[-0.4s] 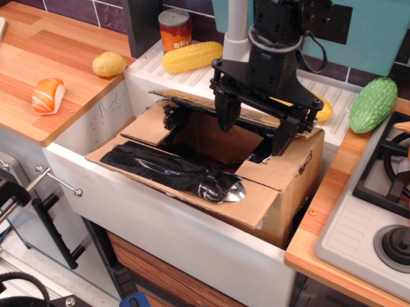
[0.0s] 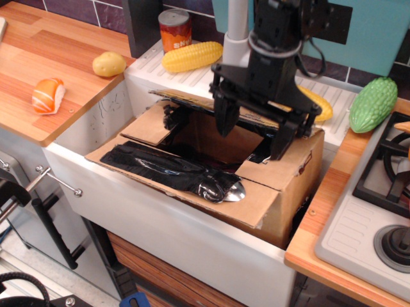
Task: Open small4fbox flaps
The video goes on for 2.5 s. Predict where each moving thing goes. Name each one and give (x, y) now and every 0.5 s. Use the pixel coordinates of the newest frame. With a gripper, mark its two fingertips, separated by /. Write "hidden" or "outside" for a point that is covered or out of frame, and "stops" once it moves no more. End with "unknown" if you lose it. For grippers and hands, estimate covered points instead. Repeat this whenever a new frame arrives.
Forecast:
cardboard box with black tape: (222, 161) (222, 161) (222, 160) (224, 153) (227, 148) (227, 148)
black robot gripper: (224, 136)/(275, 159) (230, 145)/(277, 169) (235, 135)/(282, 157) (243, 108)/(290, 128) (258, 77)/(301, 99) (265, 75)/(306, 98)

